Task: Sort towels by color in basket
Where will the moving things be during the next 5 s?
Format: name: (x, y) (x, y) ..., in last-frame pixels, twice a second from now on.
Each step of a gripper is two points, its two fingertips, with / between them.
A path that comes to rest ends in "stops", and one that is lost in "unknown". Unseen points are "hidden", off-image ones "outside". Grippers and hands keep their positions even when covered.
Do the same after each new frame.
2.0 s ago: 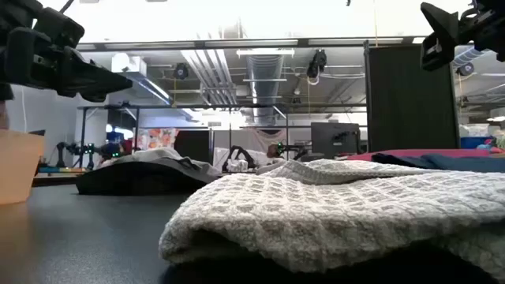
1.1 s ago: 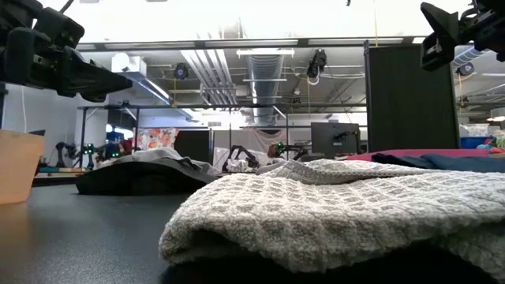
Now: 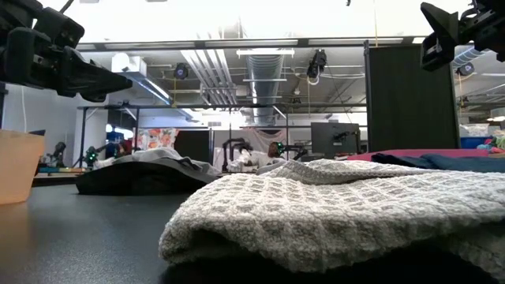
black towel: (144, 177) (144, 177) (144, 177) (144, 177) (144, 177) (144, 177) (144, 177) (144, 177) (144, 177) (150, 175) (167, 144)
left gripper: (132, 82)/(129, 86) (131, 49)/(134, 57) (143, 57)/(144, 65) (155, 65)/(154, 73) (160, 82)/(157, 89) (161, 107)/(156, 111) (163, 132)/(160, 127) (153, 163)/(156, 151) (147, 187)/(151, 175) (156, 172)/(159, 168) (170, 151)/(171, 148)
right gripper: (443, 0)/(421, 5) (443, 0)/(421, 5) (433, 6)/(413, 19) (423, 12)/(405, 33) (416, 17)/(399, 44) (415, 16)/(398, 46) (416, 11)/(399, 41) (416, 12)/(399, 42) (415, 17)/(398, 46) stops

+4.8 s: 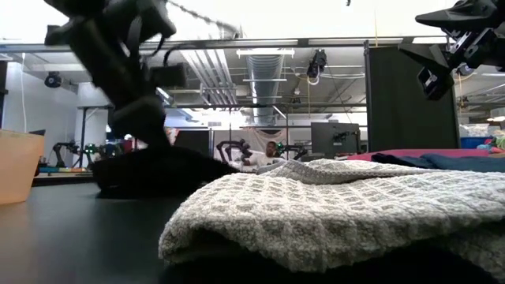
black towel: (160, 171) (176, 104) (141, 60) (29, 51) (3, 65) (9, 96) (16, 113) (13, 122) (2, 147) hidden (0, 155)
right gripper: (415, 17)/(398, 47) (414, 20)/(397, 49) (411, 24)/(395, 52) (404, 30)/(392, 57) (403, 33)/(391, 58) (400, 41)/(390, 65) (399, 43)/(390, 67) (398, 45)/(390, 69) stops

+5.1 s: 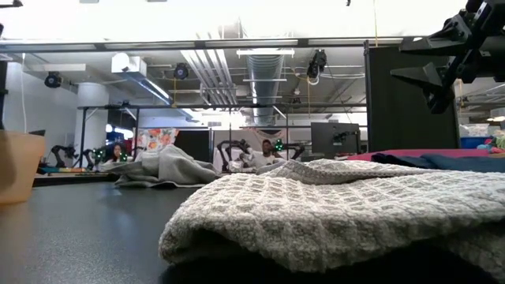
black towel: (0, 155) (8, 136) (5, 147) (0, 157) (2, 142) (2, 142) (2, 143) (2, 144) (2, 146) (2, 153) (2, 156)
right gripper: (398, 49)/(390, 73) (398, 50)/(390, 73) (398, 50)/(390, 74) (398, 50)/(390, 74) (398, 51)/(390, 75) (398, 53)/(391, 77) (398, 53)/(391, 77) (398, 53)/(391, 77) (398, 54)/(391, 77) (398, 54)/(391, 77) (387, 53)/(383, 74)

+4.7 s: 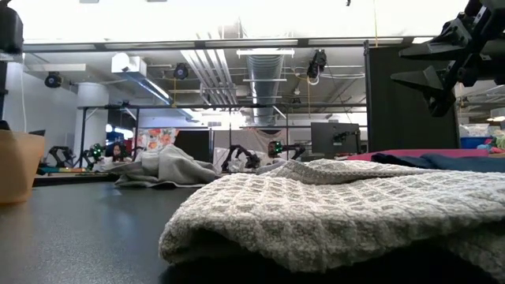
left gripper: outside outside (85, 31)/(83, 35) (104, 1)/(103, 5) outside outside (193, 50)/(190, 56) (166, 47)/(164, 53) (166, 30)/(164, 36) stops
right gripper: (398, 54)/(391, 77) (380, 53)/(378, 72) (363, 49)/(366, 65) (360, 38)/(364, 56) (372, 51)/(374, 75) (341, 75)/(345, 91) (312, 94)/(318, 104) (289, 97)/(302, 107) (284, 97)/(290, 99) (284, 107)/(287, 108) (294, 161)/(297, 159)

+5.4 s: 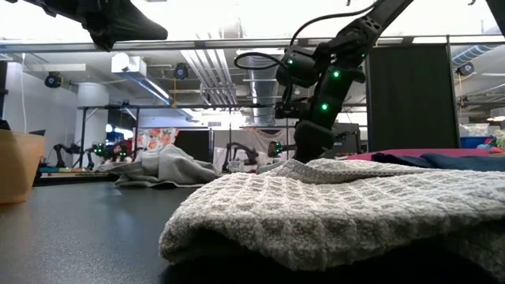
gray towel: (290, 170) (290, 148) (290, 126) (290, 112) (290, 98) (292, 84) (297, 70) (294, 75) (287, 77) (305, 83) (339, 91)
left gripper: (167, 33)/(166, 39) (172, 29)/(170, 34) (177, 24)/(174, 30) (214, 14)/(209, 25) (250, 4)/(243, 21) (272, 9)/(265, 23) (284, 24)/(280, 31) (284, 18)/(282, 22) (283, 11)/(281, 18) (273, 16)/(268, 24) (257, 28)/(247, 38)
right gripper: (294, 174)/(299, 172) (294, 120)/(299, 119) (295, 65)/(299, 66) (294, 40)/(298, 41) (293, 14)/(296, 16) (296, 7)/(299, 9) (301, 11)/(304, 15) (318, 24)/(322, 31) (299, 24)/(304, 38) (302, 36)/(308, 55) (320, 55)/(326, 79)

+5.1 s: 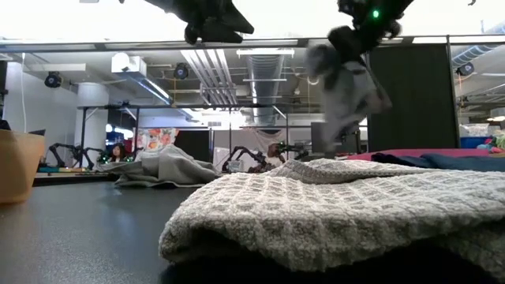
gray towel: (346, 93) (374, 111) (392, 128) (394, 138) (389, 143) (385, 147) (382, 151) (383, 153) (385, 156) stops
left gripper: (253, 31)/(242, 40) (252, 34)/(241, 44) (251, 36)/(240, 46) (251, 37)/(240, 47) stops
right gripper: (324, 58)/(330, 84) (344, 84)/(355, 100) (360, 109)/(374, 118) (365, 121)/(379, 131) (361, 112)/(380, 133) (355, 108)/(378, 134) (346, 109)/(372, 133) (351, 122)/(378, 145) (355, 128)/(381, 149) (354, 126)/(380, 146) (351, 120)/(378, 140)

